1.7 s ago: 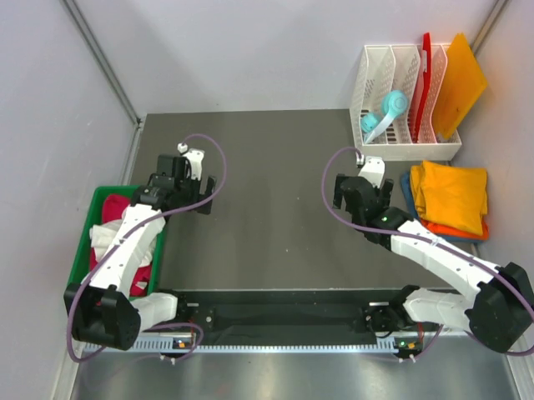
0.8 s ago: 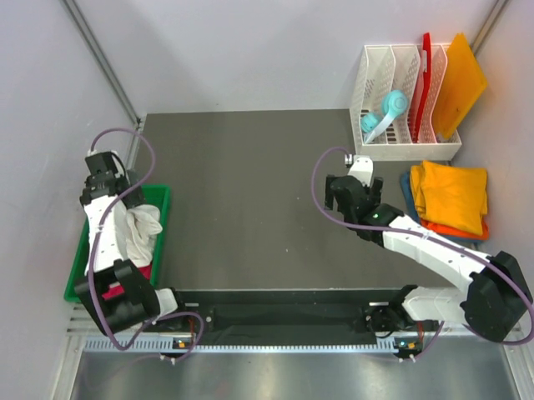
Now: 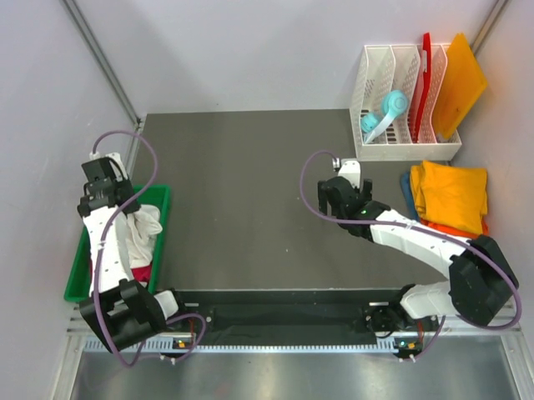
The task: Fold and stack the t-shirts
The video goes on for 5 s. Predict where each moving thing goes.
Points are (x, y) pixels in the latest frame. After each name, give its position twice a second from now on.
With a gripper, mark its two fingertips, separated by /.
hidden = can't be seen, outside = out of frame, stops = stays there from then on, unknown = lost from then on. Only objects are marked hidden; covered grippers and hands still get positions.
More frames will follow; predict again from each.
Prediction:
white t-shirt: (125, 237) (129, 232) (147, 204) (222, 189) (271, 215) (272, 220) (272, 220) (272, 220) (272, 220) (276, 211) (281, 210)
robot's left gripper: (126, 209)/(133, 207) (138, 221)/(138, 220) (141, 155)/(141, 155) (244, 143)/(244, 143) (229, 157)/(254, 173) (181, 176)/(210, 182) (179, 191)/(208, 195) (179, 195)/(208, 199) (179, 195)/(208, 200) (181, 196)/(210, 200) (197, 201)/(223, 205)
robot's right gripper: (328, 201)/(358, 200) (323, 199)/(353, 198) (322, 198)/(352, 197) (327, 188)/(358, 190) (339, 198)/(371, 202) (274, 235)/(297, 224) (252, 259)/(269, 247) (254, 263)/(266, 254) (261, 255)/(263, 253) (278, 224)/(278, 224) (352, 191)/(352, 191)

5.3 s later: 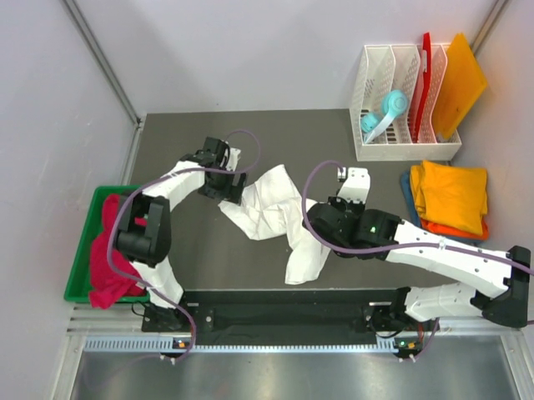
white t-shirt: (284, 220) (284, 220) (283, 218) (291, 185) (286, 173) (282, 181) (276, 192) (267, 176) (262, 149) (275, 188) (274, 199)
robot's left gripper: (215, 197)/(239, 204) (226, 200)/(230, 201) (225, 192)/(225, 192) (169, 87)/(169, 87) (151, 124)/(151, 124) (71, 53)/(71, 53) (140, 145)/(140, 145) (148, 140)/(148, 140) (114, 91)/(114, 91) (150, 180)/(151, 180) (137, 179)/(167, 181)
robot's right gripper: (343, 206)/(343, 206) (346, 207)/(346, 207) (346, 204)/(346, 204) (422, 126)/(422, 126) (420, 137)/(420, 137) (466, 87)/(466, 87) (411, 130)/(411, 130) (398, 136)/(398, 136) (403, 109)/(403, 109) (405, 167)/(405, 167) (386, 171)/(415, 178)

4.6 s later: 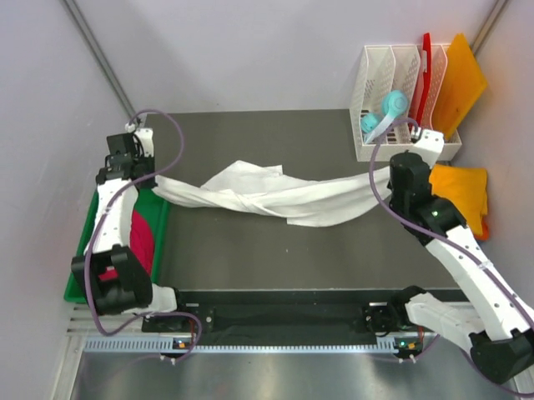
white t-shirt: (277, 194) (273, 200) (269, 205) (267, 208) (267, 208) (270, 203) (279, 192) (282, 188) stops
robot's left gripper: (147, 181)/(153, 181) (138, 180)/(168, 181) (149, 182)/(177, 183) (153, 185)/(181, 186) (153, 189)/(181, 190) (154, 190)/(181, 191) (155, 192)/(182, 193) (155, 195)/(182, 194) (208, 194)/(232, 204) (218, 207)/(240, 216) (223, 223)/(236, 230)
robot's right gripper: (408, 170)/(408, 170) (380, 173)/(407, 178) (330, 217)/(340, 216) (313, 241)/(326, 237) (306, 234)/(317, 231) (315, 224)/(315, 224) (315, 150)/(315, 150) (316, 158)/(335, 158) (298, 178)/(318, 176) (312, 183)/(332, 183) (306, 189)/(326, 189)

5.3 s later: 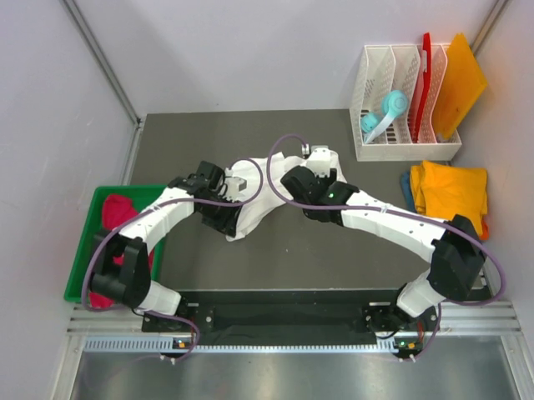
white t-shirt: (282, 188) (281, 188) (269, 168) (270, 175) (270, 181) (270, 184) (270, 183) (270, 183) (267, 153) (267, 112) (276, 155)
robot's left gripper: (224, 230)/(235, 236) (229, 230)/(229, 230) (193, 142)/(193, 142) (188, 154)/(188, 154) (199, 206)/(199, 206) (196, 214)/(196, 214) (195, 173)/(195, 174) (194, 176)/(195, 176) (193, 177)/(193, 177) (117, 98)/(117, 98) (110, 120)/(110, 120)
robot's right gripper: (305, 191)/(324, 191) (305, 191)/(323, 191) (307, 191)/(325, 191) (313, 198)/(332, 198) (313, 201)/(331, 201) (318, 195)/(335, 196) (340, 187)/(356, 189) (334, 197)/(349, 198) (340, 199)/(340, 199) (420, 73)/(420, 73) (432, 108)/(432, 108)

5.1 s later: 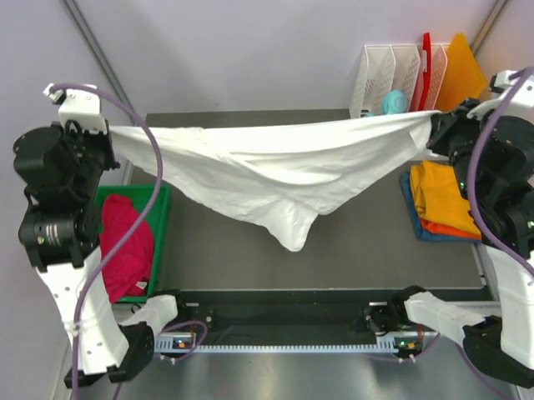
white t-shirt: (278, 170) (275, 171) (271, 171) (269, 172) (269, 172) (269, 172) (269, 172) (269, 172) (265, 176) (269, 183) (273, 184)
robot's left gripper: (104, 130)/(104, 130) (126, 141)/(127, 141) (159, 140)/(168, 140) (147, 127)/(176, 127) (152, 152)/(181, 152) (156, 161)/(185, 161) (157, 164)/(185, 163) (158, 166)/(186, 164) (160, 161)/(187, 158) (167, 139)/(191, 135) (191, 145)/(214, 143)
robot's right gripper: (438, 113)/(438, 113) (418, 126)/(418, 126) (365, 125)/(367, 125) (344, 121)/(368, 122) (326, 187)/(335, 186) (310, 203)/(324, 202) (315, 203)/(326, 203) (324, 199)/(324, 199) (327, 186)/(328, 186) (350, 192)/(350, 192) (341, 208)/(341, 208)

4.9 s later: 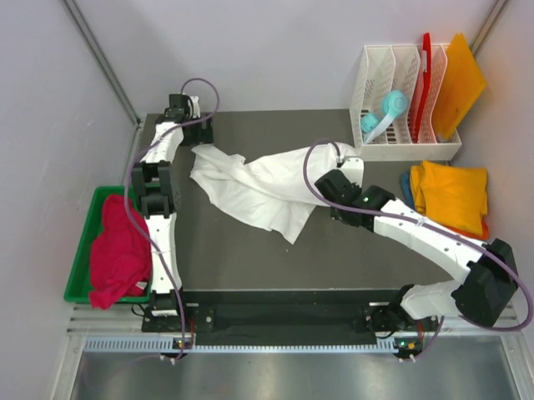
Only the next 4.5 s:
robot's left gripper: (190, 145)/(213, 143) (202, 143)/(207, 143) (201, 151)/(201, 151) (184, 154)/(206, 156) (193, 148)/(211, 149) (203, 155)/(204, 155) (198, 155)/(198, 155) (198, 199)/(198, 199) (190, 213)/(212, 217) (187, 191)/(211, 192)
robot's right gripper: (343, 207)/(343, 207) (335, 209)/(335, 209) (325, 211)/(325, 211) (314, 214)/(314, 214) (315, 218)/(316, 218) (315, 217)/(315, 217) (311, 216)/(311, 216) (311, 221)/(312, 221) stops

